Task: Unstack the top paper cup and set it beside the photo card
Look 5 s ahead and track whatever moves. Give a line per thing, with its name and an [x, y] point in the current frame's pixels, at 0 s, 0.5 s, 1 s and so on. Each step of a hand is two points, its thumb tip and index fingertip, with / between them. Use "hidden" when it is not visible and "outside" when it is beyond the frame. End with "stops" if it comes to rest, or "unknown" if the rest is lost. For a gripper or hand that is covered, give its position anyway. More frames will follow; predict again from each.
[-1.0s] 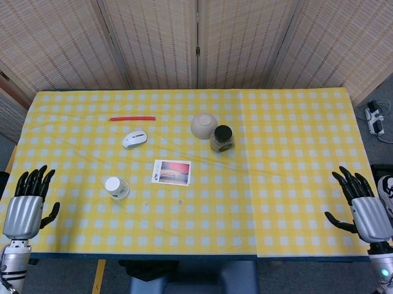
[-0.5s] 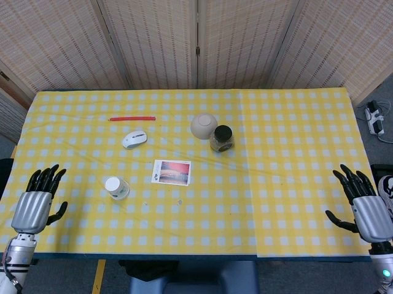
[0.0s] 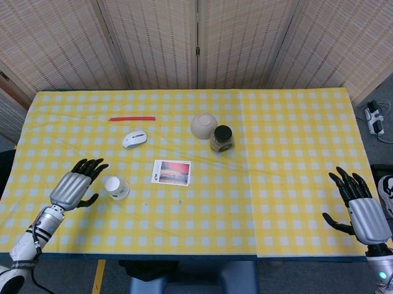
white paper cup: [117, 187] [117, 187] [117, 187] [117, 187] [116, 187] [114, 184] [110, 174] [122, 169] [147, 180] [146, 183] [140, 183]
left robot hand: [97, 194]/[108, 165] [108, 196]/[120, 170] [110, 194]/[121, 174] [111, 192]/[121, 175] [111, 191]/[119, 176] [108, 188]/[115, 173] [103, 181]/[111, 164] [115, 176]/[123, 159] [141, 185]/[152, 170] [142, 187]/[152, 174] [138, 188]/[147, 174]

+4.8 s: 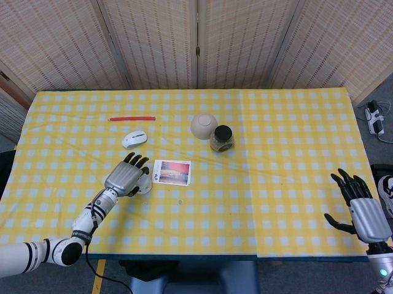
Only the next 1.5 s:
left robot hand: [139, 187]/[148, 173] [137, 189]/[146, 175] [138, 190]/[153, 164] [122, 168]/[127, 136]

